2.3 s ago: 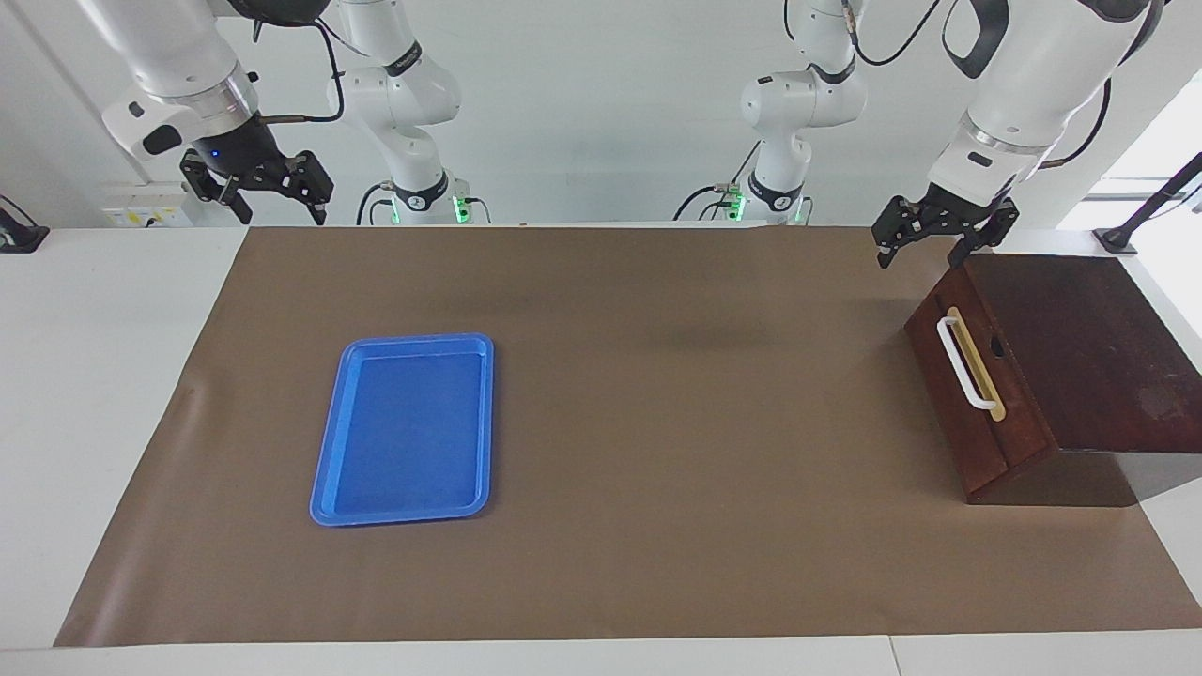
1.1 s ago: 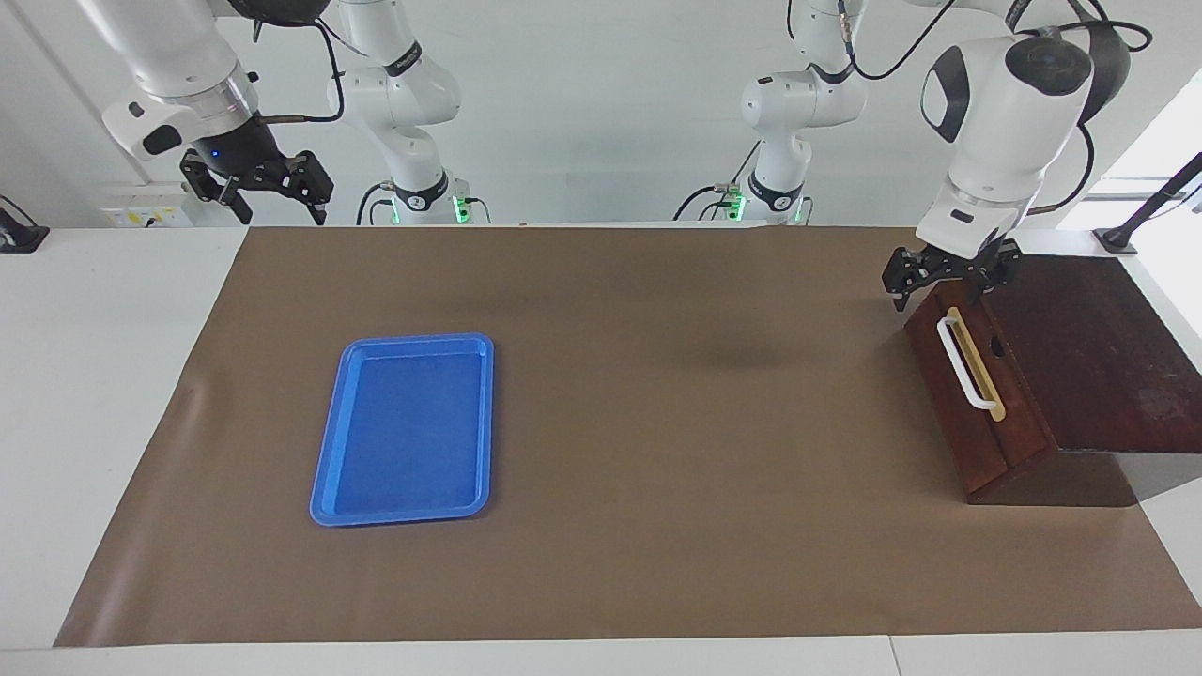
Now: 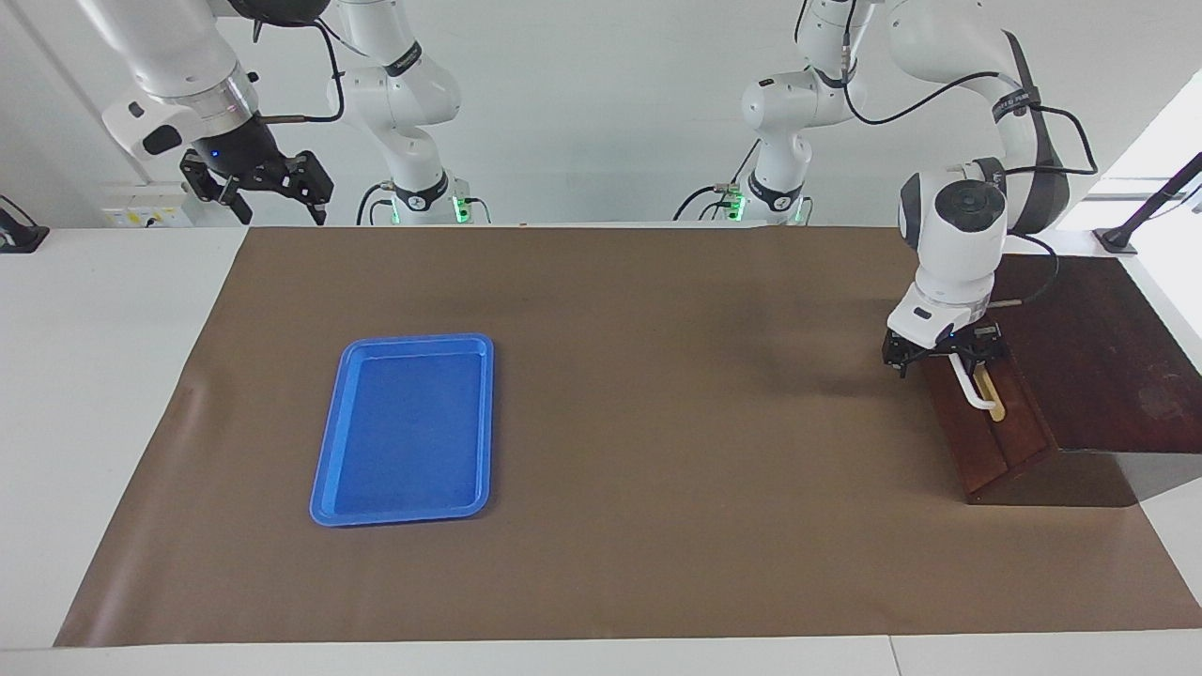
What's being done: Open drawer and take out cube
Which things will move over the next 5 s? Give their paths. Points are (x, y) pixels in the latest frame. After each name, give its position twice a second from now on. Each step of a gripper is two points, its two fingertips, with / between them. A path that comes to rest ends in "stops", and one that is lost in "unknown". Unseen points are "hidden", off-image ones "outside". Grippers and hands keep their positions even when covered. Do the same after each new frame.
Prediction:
yellow cube: hidden hidden (959, 359) (945, 361) (945, 361) (945, 361) (945, 361) (945, 361) (945, 361) (945, 353) (909, 333)
wooden drawer with white handle: (1050, 372) (1023, 372) (968, 372) (954, 372) stops
robot's left gripper: (906, 374)/(968, 372) (892, 387)/(951, 379) (806, 388)/(861, 378) (806, 380)/(861, 367) (881, 386)/(922, 349) (989, 389)/(987, 338) (993, 389)/(970, 341) (982, 384)/(959, 337) (974, 382)/(954, 338) (975, 375)/(962, 347) (958, 340)/(943, 310)
robot's right gripper: (250, 219)/(319, 220) (250, 219)/(319, 220) (250, 219)/(319, 220) (250, 219)/(319, 220) (250, 219)/(319, 220) (250, 219)/(319, 220) (250, 219)/(319, 220) (260, 218)/(330, 216) (291, 223)/(361, 207) (320, 240)/(377, 203) (381, 249)/(409, 201)

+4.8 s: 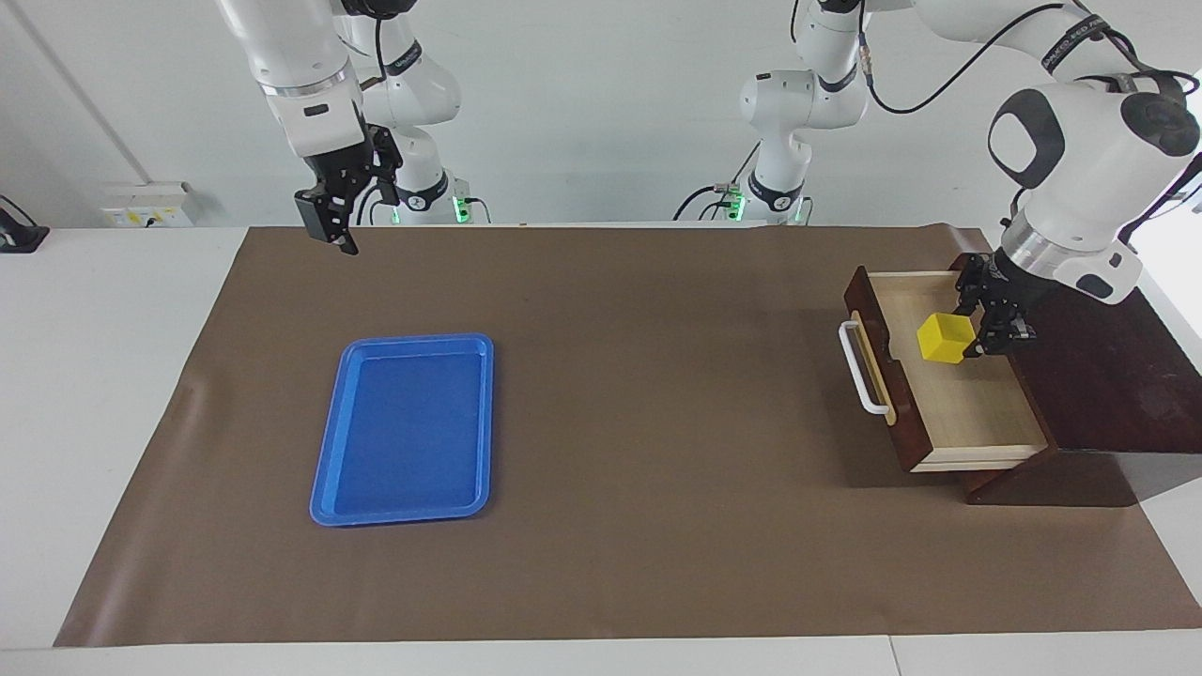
yellow cube: (945, 338) (835, 322) (748, 305) (706, 297) (688, 295) (678, 297) (673, 299) (670, 300) stops
robot's left gripper: (973, 354)/(959, 325) (869, 334)/(850, 305) (773, 317)/(756, 289) (733, 307)/(717, 280) (710, 308)/(694, 282) (702, 309)/(687, 283) (697, 309)/(683, 284) (693, 312)/(679, 287) stops
robot's right gripper: (352, 250)/(391, 206) (431, 244)/(446, 193) (490, 246)/(488, 197) (547, 242)/(534, 202) (585, 270)/(573, 228) (610, 284)/(600, 244) (616, 300)/(606, 259) (624, 313)/(614, 270) (638, 313)/(627, 271) (652, 318)/(639, 276) (656, 324)/(643, 281)

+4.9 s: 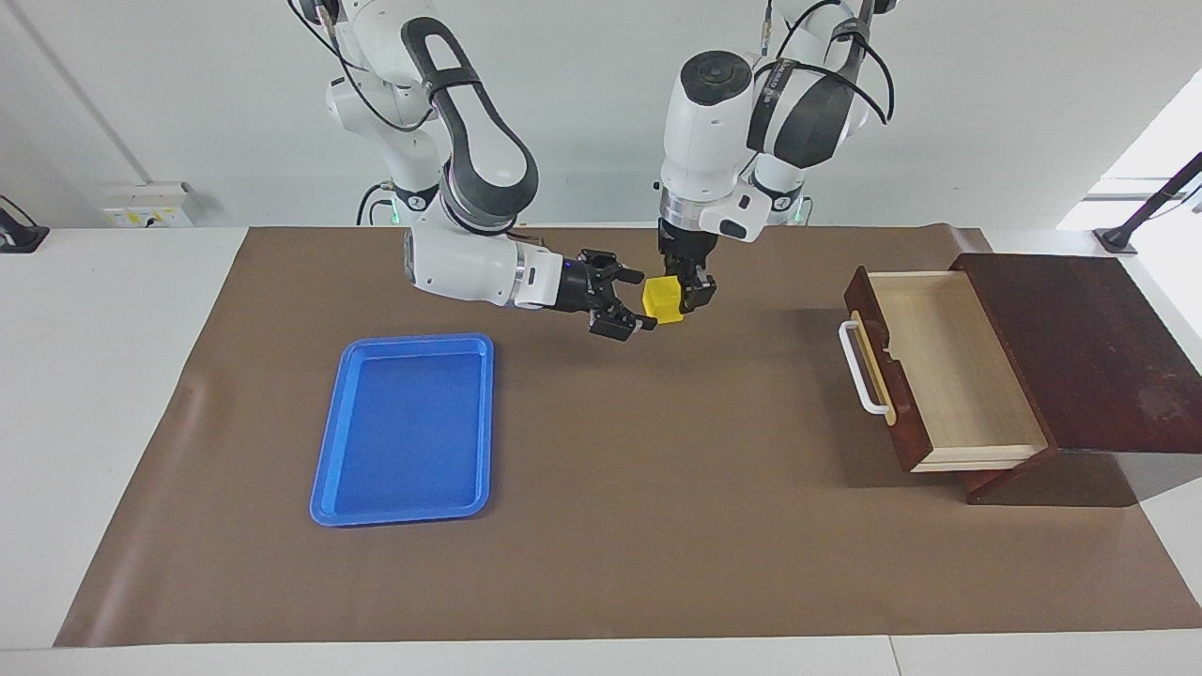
yellow cube: (663, 299) (659, 297) (659, 297) (660, 296) (651, 300) (578, 336) (506, 372) (458, 402) (449, 417) (445, 428) (443, 436)
wooden drawer with white handle: (954, 372) (954, 372) (954, 372) (954, 372) (954, 372) (954, 372) (982, 369) (1036, 371) (1050, 372) stops
robot's left gripper: (686, 311)/(673, 285) (683, 309)/(670, 284) (683, 309)/(670, 284) (685, 309)/(670, 282) (744, 331)/(721, 285) (835, 369)/(816, 325) (911, 377)/(894, 333) (991, 367)/(969, 325) (963, 341)/(966, 297) (883, 297)/(928, 270) (854, 269)/(915, 260)
robot's right gripper: (656, 323)/(643, 280) (660, 325)/(647, 283) (667, 319)/(658, 287) (670, 317)/(662, 291) (667, 319)/(660, 294) (592, 357)/(590, 329) (499, 398)/(504, 369) (453, 431)/(461, 403) (454, 433)/(460, 407) (447, 453)/(452, 427) (447, 457)/(451, 429)

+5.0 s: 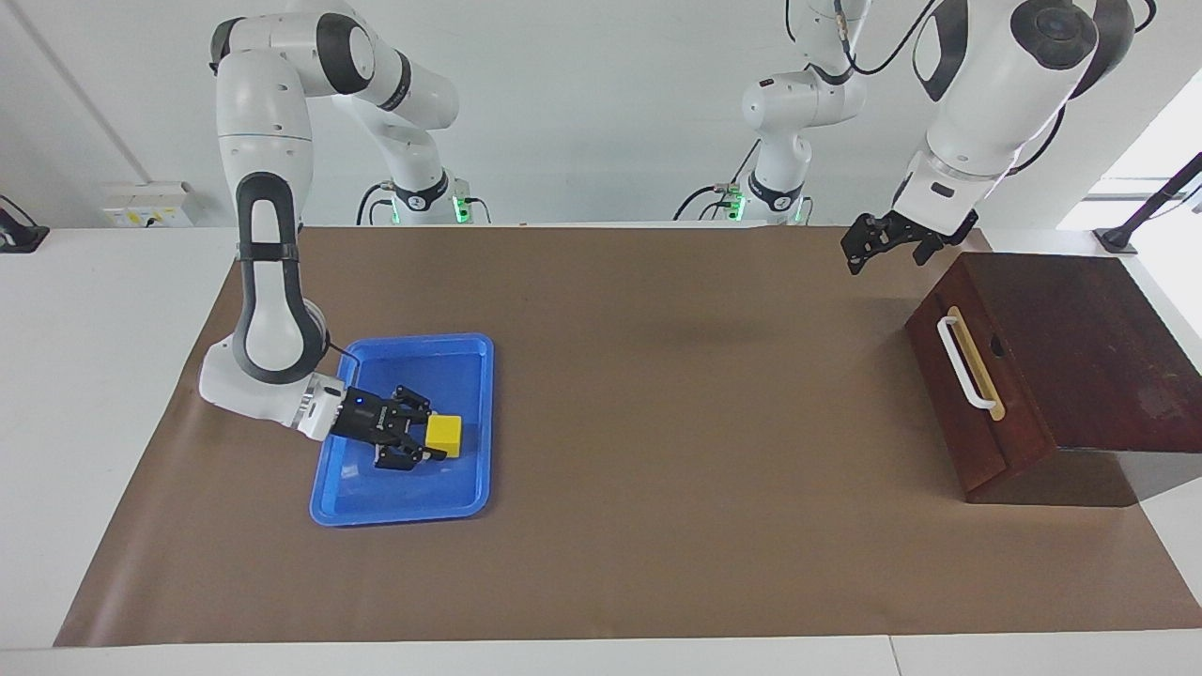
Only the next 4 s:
robot's left gripper: (856, 269)/(916, 260) (830, 257)/(891, 252) (842, 253)/(905, 249) (850, 252)/(913, 248) (851, 247)/(914, 243) (852, 248)/(915, 243) (858, 251)/(921, 246) (879, 251)/(943, 250) (879, 252)/(943, 251)
robot's right gripper: (447, 457)/(451, 430) (442, 464)/(449, 419) (434, 453)/(441, 406) (424, 420)/(439, 366) (373, 354)/(406, 300) (304, 260)/(364, 225) (283, 209)/(351, 206) (255, 208)/(325, 211) (246, 209)/(314, 211)

